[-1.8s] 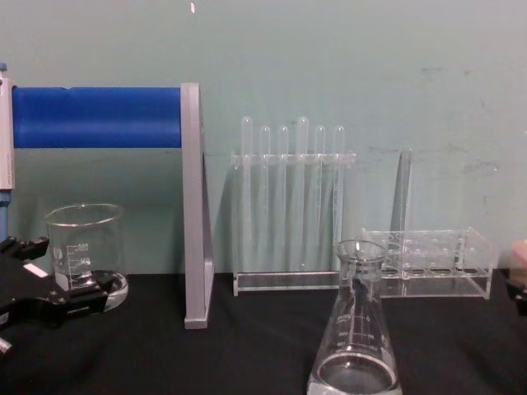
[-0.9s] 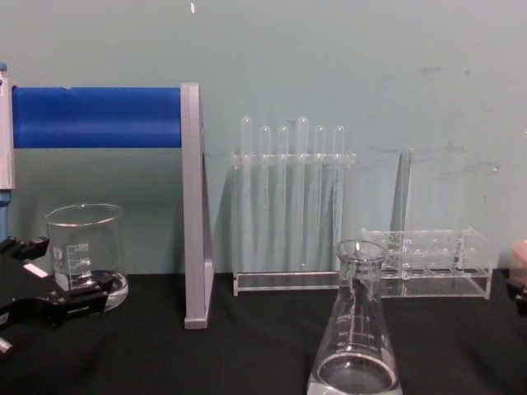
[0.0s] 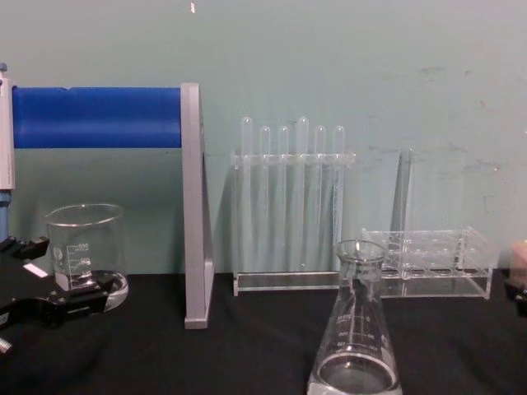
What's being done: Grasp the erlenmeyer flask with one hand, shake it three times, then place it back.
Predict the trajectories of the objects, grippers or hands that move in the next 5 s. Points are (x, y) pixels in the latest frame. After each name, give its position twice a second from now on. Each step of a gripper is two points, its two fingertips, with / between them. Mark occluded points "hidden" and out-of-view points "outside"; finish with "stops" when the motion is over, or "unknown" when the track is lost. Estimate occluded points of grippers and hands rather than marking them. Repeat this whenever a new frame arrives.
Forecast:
glass erlenmeyer flask: (356, 333) (356, 333) (356, 333) (356, 333) (356, 333) (356, 333) (356, 333) (356, 333) (356, 328) (365, 265) (376, 256)
robot's right gripper: (512, 284)/outside (491, 297)/outside (434, 312)/(490, 280) (377, 316)/(433, 284) (338, 302)/(394, 271) (316, 284)/(371, 256) (314, 281)/(369, 252) (322, 275)/(360, 256) (328, 264)/(354, 251) (340, 196)/(367, 186) (353, 184)/(380, 176)

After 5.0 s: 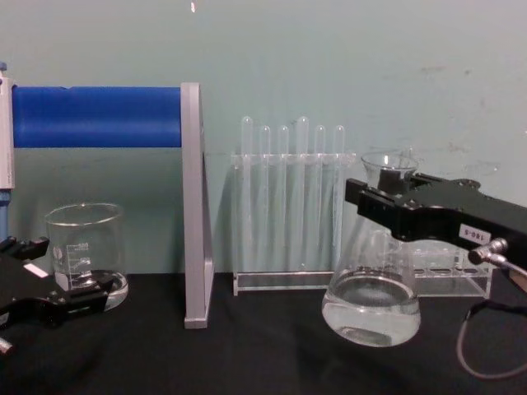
glass erlenmeyer flask: (376, 256) (329, 272) (258, 299) (291, 288) (370, 264) (449, 242) (419, 250) (328, 276) (332, 273) (363, 262) (413, 248)
robot's right gripper: (353, 184)/(380, 176) (305, 196)/(334, 186) (228, 216)/(259, 203) (250, 212)/(280, 201) (350, 186)/(379, 177) (430, 176)/(460, 169) (413, 183)/(442, 175) (300, 201)/(329, 192) (230, 218)/(261, 206) (278, 204)/(308, 194) (400, 179)/(429, 171)

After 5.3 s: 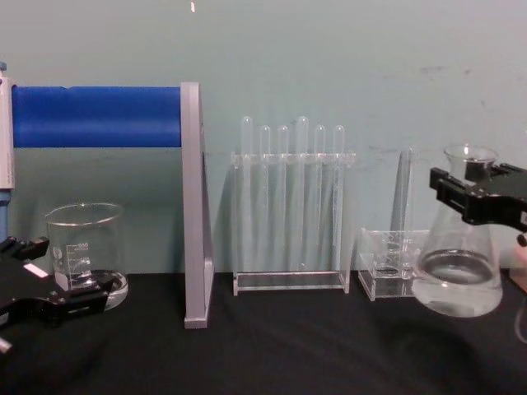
glass erlenmeyer flask: (460, 237) (400, 252) (339, 268) (284, 291) (301, 285) (389, 255) (427, 244) (418, 247) (373, 258) (354, 276) (349, 296)
robot's right gripper: (438, 173)/(468, 165) (409, 177)/(438, 169) (325, 190)/(354, 181) (252, 210)/(282, 199) (254, 213)/(284, 201) (365, 185)/(393, 176) (436, 174)/(466, 166) (411, 180)/(440, 172) (348, 188)/(376, 180) (330, 201)/(358, 193) (324, 228)/(352, 219)

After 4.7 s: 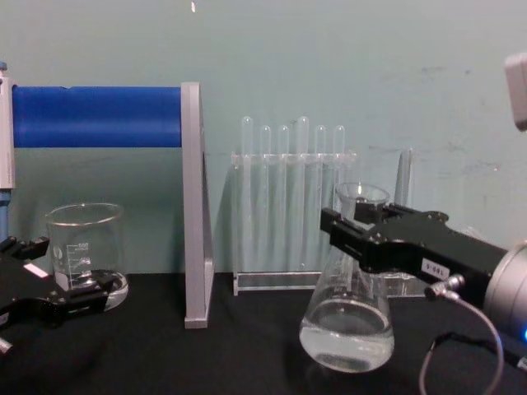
glass erlenmeyer flask: (351, 284) (347, 303) (344, 323) (344, 330) stops
robot's right gripper: (328, 212)/(356, 204) (321, 237)/(349, 227) (317, 257)/(344, 246) (316, 269)/(343, 258) (316, 270)/(343, 258) (304, 275)/(354, 253) (300, 278)/(360, 251) (331, 290)/(389, 261) (394, 298)/(452, 268) (466, 254)/outside (460, 246)/(524, 226)

